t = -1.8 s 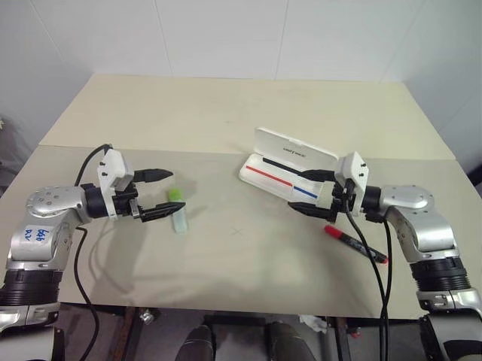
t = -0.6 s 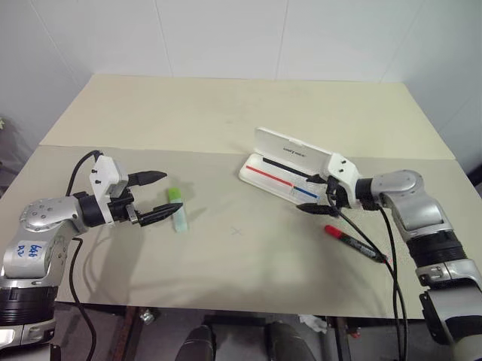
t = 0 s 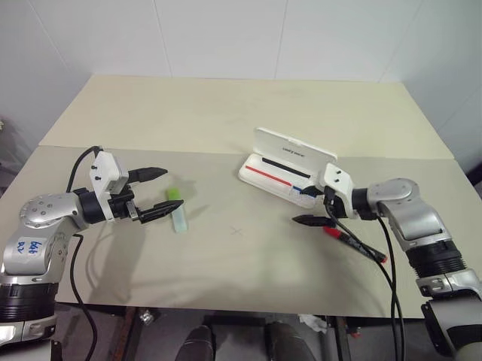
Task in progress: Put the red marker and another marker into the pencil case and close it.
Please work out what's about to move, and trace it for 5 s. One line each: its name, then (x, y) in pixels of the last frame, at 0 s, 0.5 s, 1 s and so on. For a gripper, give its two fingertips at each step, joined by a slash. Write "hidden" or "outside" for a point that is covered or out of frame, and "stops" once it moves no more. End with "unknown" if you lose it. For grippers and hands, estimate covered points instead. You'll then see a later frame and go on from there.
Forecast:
white pencil case: (288, 167) (288, 167) (271, 158) (252, 189) (243, 205) stops
left gripper: (168, 171)/(184, 202) (166, 174)/(182, 203) (164, 174)/(181, 204) (165, 173)/(181, 203) (166, 175)/(182, 205) (165, 175)/(182, 205) (167, 175)/(184, 204) (169, 175)/(186, 204) (172, 177)/(189, 205) (175, 179)/(191, 208) (175, 194)/(184, 227)
right gripper: (299, 193)/(291, 219) (294, 196)/(288, 211) (283, 191)/(281, 196) (273, 220)/(271, 225) (267, 232)/(266, 237) (265, 233)/(264, 238) (264, 219)/(266, 248) (292, 203)/(293, 238) (322, 203)/(320, 235) (337, 219)/(336, 250) (338, 229)/(336, 249)

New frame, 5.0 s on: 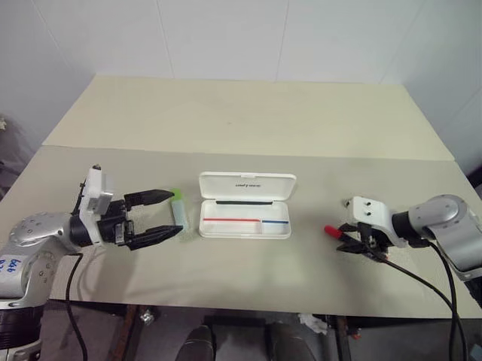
red and black marker: (355, 244) (334, 232) (300, 226) (263, 221) (238, 215) (233, 208) (233, 212) stops
left gripper: (175, 194)/(184, 227) (165, 187)/(174, 225) (158, 189)/(167, 228) (152, 194)/(161, 233) (147, 196)/(157, 235) (147, 195)/(157, 234) (147, 190)/(159, 229) (147, 184)/(169, 209) (151, 185)/(180, 195) (157, 192)/(189, 192) (162, 199)/(189, 197)
right gripper: (338, 229)/(336, 249) (316, 220)/(315, 233) (283, 216)/(282, 226) (246, 212)/(246, 222) (222, 205)/(223, 217) (218, 194)/(218, 217) (224, 195)/(227, 231) (240, 197)/(245, 235) (255, 189)/(258, 228) (265, 180)/(264, 218) (266, 179)/(265, 216)

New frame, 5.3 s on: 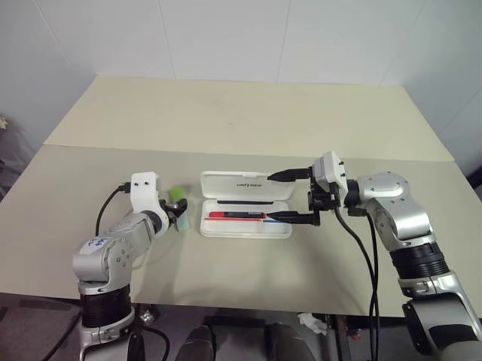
green-capped highlighter: (179, 209) (175, 205) (149, 173) (177, 146) (215, 172) (234, 222) (235, 220) (237, 221) (236, 225) stops
left gripper: (166, 201)/(186, 200) (175, 198)/(184, 198) (152, 166)/(160, 169) (181, 138)/(189, 146) (220, 163)/(227, 174) (241, 214)/(245, 226) (243, 212)/(247, 223) (246, 214)/(249, 225) (249, 203)/(254, 236) (229, 188)/(238, 222) (205, 175)/(219, 212)
right gripper: (267, 178)/(266, 215) (268, 177)/(267, 213) (277, 172)/(275, 208) (299, 177)/(298, 211) (312, 183)/(311, 215) (316, 185)/(312, 216) (317, 191)/(311, 222) (319, 190)/(312, 220) (319, 187)/(312, 218) (321, 187)/(313, 217) (326, 187)/(318, 216)

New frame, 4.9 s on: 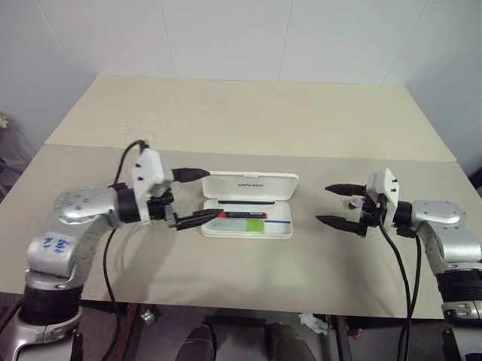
small grey patterned eraser: (352, 202) (352, 202) (352, 202) (352, 202) (352, 202) (346, 192) (328, 184) (304, 207) (281, 219) (270, 222) (267, 225)
left gripper: (210, 174)/(224, 211) (184, 182)/(198, 220) (158, 191)/(172, 229) (160, 192)/(175, 229) (161, 194)/(177, 232) (157, 192)/(174, 229) (162, 188)/(177, 225) (174, 188)/(185, 224) (184, 191)/(192, 229) (185, 192)/(194, 229) (187, 194)/(196, 230)
right gripper: (325, 188)/(316, 217) (333, 185)/(329, 214) (342, 181)/(342, 211) (343, 182)/(346, 212) (343, 179)/(347, 208) (339, 190)/(337, 195) (322, 180)/(321, 187) (299, 202)/(297, 211) (277, 214)/(275, 222) (267, 214)/(266, 228) (265, 200)/(269, 234)

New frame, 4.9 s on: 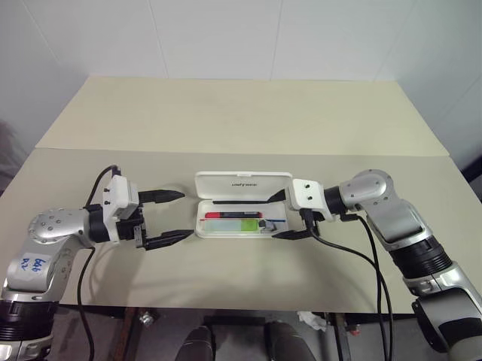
white pencil case: (244, 205) (244, 205) (244, 205) (244, 205) (242, 202) (242, 202) (242, 202) (242, 202) (242, 202) (244, 207) (246, 216)
left gripper: (185, 195)/(194, 231) (192, 194)/(201, 229) (190, 194)/(200, 229) (190, 192)/(200, 227) (189, 192)/(199, 227) (183, 187)/(194, 221) (163, 170)/(177, 200) (180, 165)/(188, 183) (196, 160)/(199, 166) (215, 185)/(216, 189) (227, 210)/(228, 213)
right gripper: (267, 202)/(271, 236) (259, 195)/(260, 229) (256, 193)/(255, 227) (255, 191)/(255, 225) (267, 187)/(263, 220) (278, 179)/(275, 214) (289, 164)/(287, 203) (300, 169)/(296, 205) (311, 174)/(305, 207) (321, 176)/(314, 210) (323, 177)/(316, 210)

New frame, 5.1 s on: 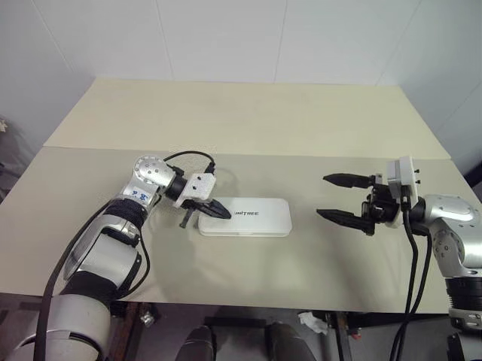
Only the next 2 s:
left gripper: (229, 214)/(230, 217) (226, 206)/(228, 209) (208, 192)/(211, 206) (181, 184)/(187, 217) (163, 179)/(171, 220)
right gripper: (323, 178)/(316, 211) (320, 178)/(314, 211) (317, 176)/(313, 208) (313, 171)/(310, 202) (309, 167)/(308, 199)

